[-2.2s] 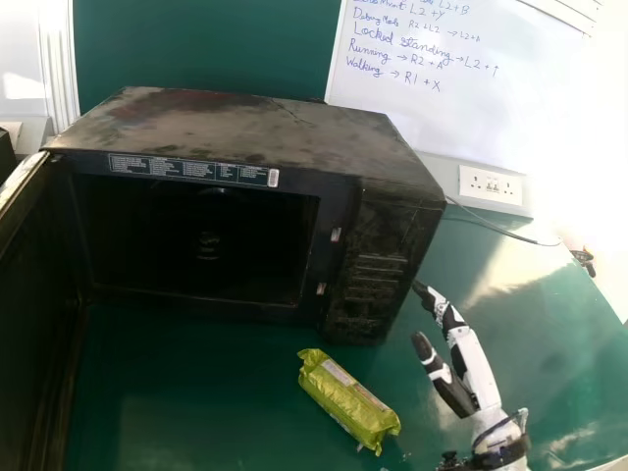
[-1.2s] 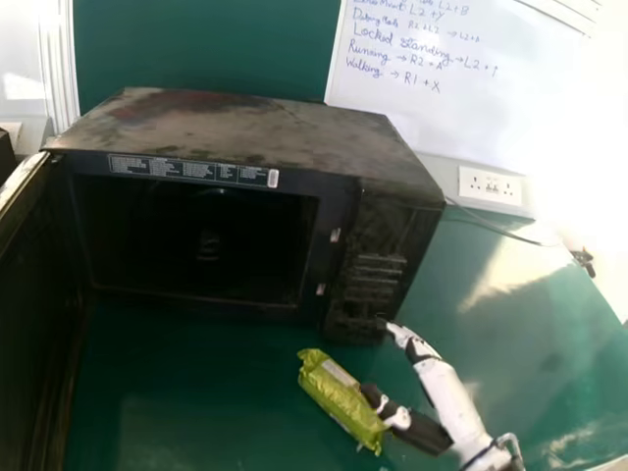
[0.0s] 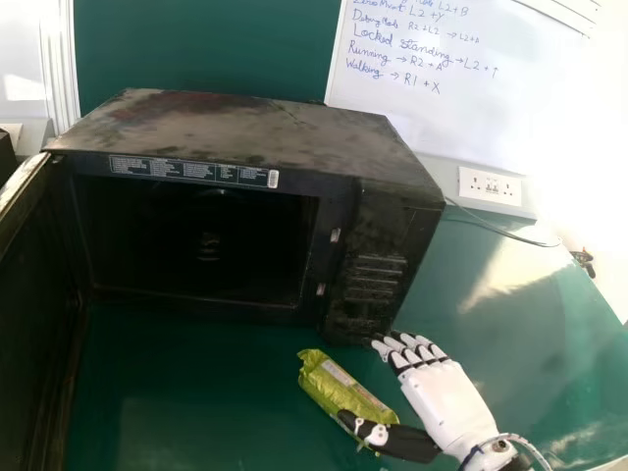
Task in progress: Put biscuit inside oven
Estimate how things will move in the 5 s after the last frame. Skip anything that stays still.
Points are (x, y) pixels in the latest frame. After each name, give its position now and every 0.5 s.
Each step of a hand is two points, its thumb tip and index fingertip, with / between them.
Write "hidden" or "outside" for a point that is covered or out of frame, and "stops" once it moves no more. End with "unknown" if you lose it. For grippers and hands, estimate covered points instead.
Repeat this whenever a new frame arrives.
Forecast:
green biscuit packet: (348, 400) (348, 400) (348, 400) (348, 400) (348, 398) (347, 396) (346, 396) (345, 396) (342, 402) (339, 410) (337, 407)
right robot hand: (339, 413)/(364, 340) (337, 418)/(363, 343) (336, 428)/(360, 358) (335, 415)/(360, 353) (332, 415)/(358, 356) (329, 416)/(357, 360) (327, 416)/(355, 367) (324, 415)/(354, 376) (319, 414)/(353, 383) (314, 412)/(353, 387) (311, 408)/(352, 386)

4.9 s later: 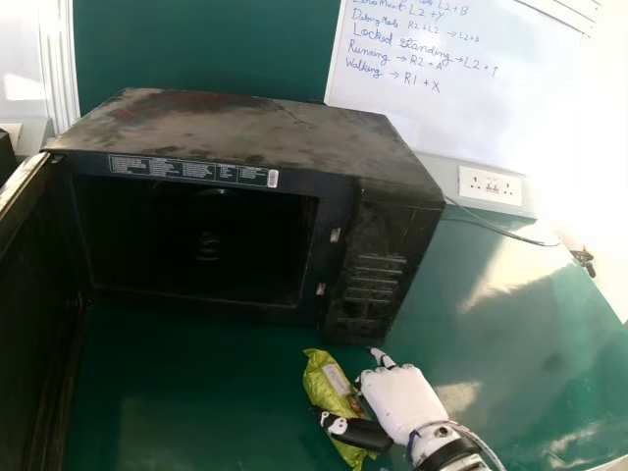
green biscuit packet: (339, 408) (329, 401) (319, 386) (302, 375) (257, 370) (225, 348) (209, 321) (199, 300) (197, 274) (197, 246) (210, 244)
right robot hand: (313, 410)/(353, 387) (304, 397)/(347, 379) (297, 374)/(338, 364) (288, 356)/(323, 355) (241, 352)/(278, 348) (204, 332)/(247, 321) (186, 306)/(232, 296) (177, 283)/(223, 278) (176, 257)/(219, 256) (177, 230)/(218, 232) (189, 228)/(230, 230)

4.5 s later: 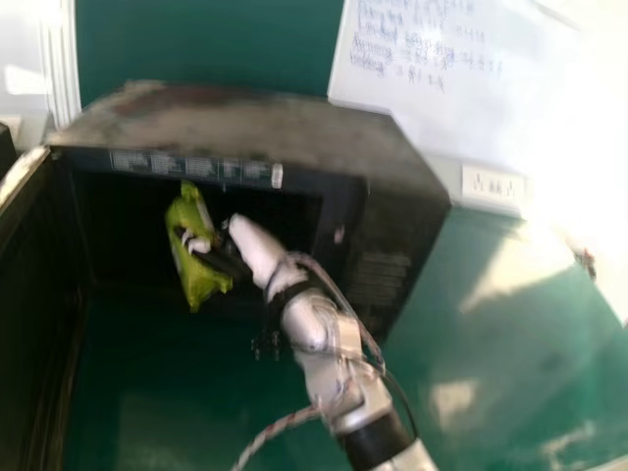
green biscuit packet: (197, 246) (210, 244) (220, 242) (223, 245) (225, 256) (227, 253) (230, 247) (230, 243) (230, 240) (222, 251) (214, 261)
right robot hand: (177, 230)/(218, 232) (189, 228)/(230, 230) (200, 228)/(241, 229) (202, 232)/(243, 234) (204, 241)/(243, 242) (208, 240)/(245, 240) (209, 233)/(247, 235) (210, 229)/(248, 231) (210, 225)/(249, 228) (205, 227)/(245, 229) (200, 230)/(240, 231)

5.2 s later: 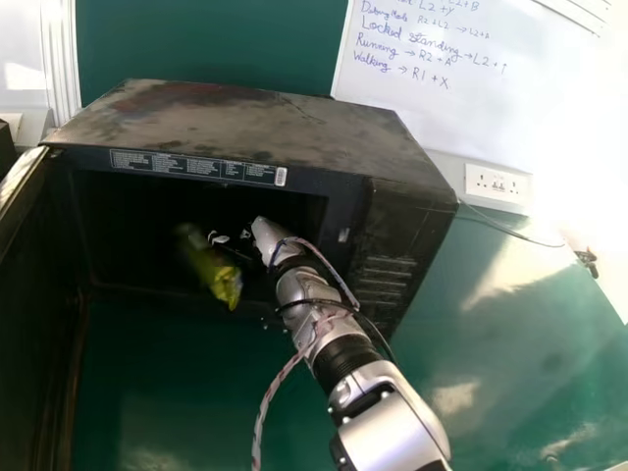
right robot hand: (198, 231)/(238, 232) (196, 231)/(237, 224) (194, 231)/(237, 217) (195, 229)/(234, 216) (198, 227)/(233, 213) (203, 225)/(232, 209) (198, 236)/(237, 221) (228, 256)/(250, 229) (264, 276)/(280, 240) (314, 290)/(317, 248) (365, 303)/(350, 257)

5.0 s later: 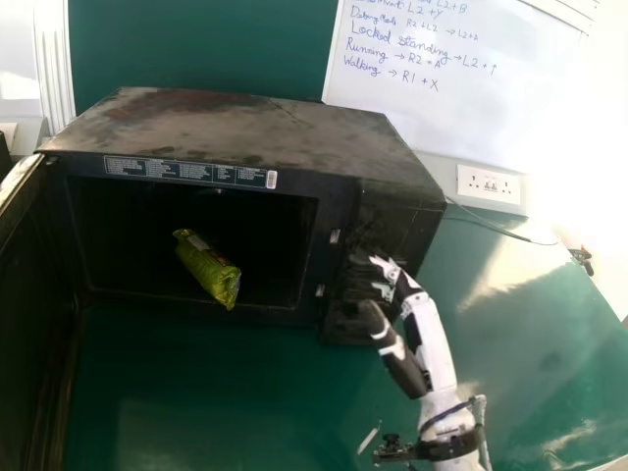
black microwave oven door: (22, 339) (25, 340) (73, 348) (134, 333) (142, 329) (142, 329) (142, 329) (142, 329) (142, 329) (142, 329) (166, 310)
right robot hand: (365, 303)/(350, 257) (431, 314)/(398, 281) (459, 319)/(403, 316) (496, 318)/(428, 314) (506, 316)/(440, 301) (513, 315)/(454, 292) (510, 310)/(464, 285) stops
left robot hand: outside outside outside outside (20, 467)/(6, 339) (34, 469)/(39, 359) (49, 469)/(54, 363) (67, 469)/(67, 367) (90, 459)/(92, 360) (99, 438)/(103, 344) (111, 421)/(117, 332)

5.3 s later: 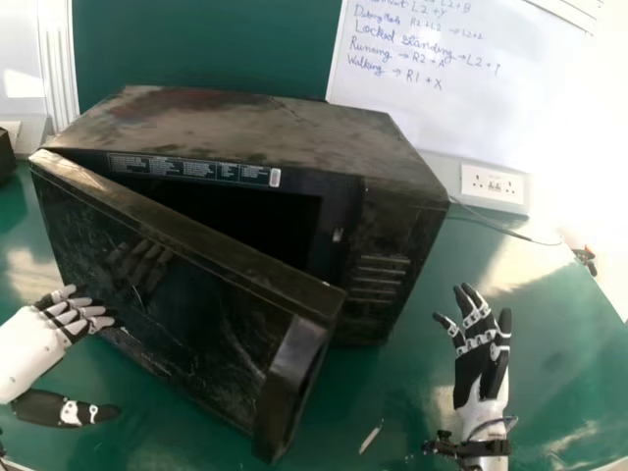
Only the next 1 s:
black microwave oven door: (181, 299) (190, 282) (196, 248)
left robot hand: (119, 411)/(125, 324) (130, 393)/(134, 306) (153, 373)/(161, 289)

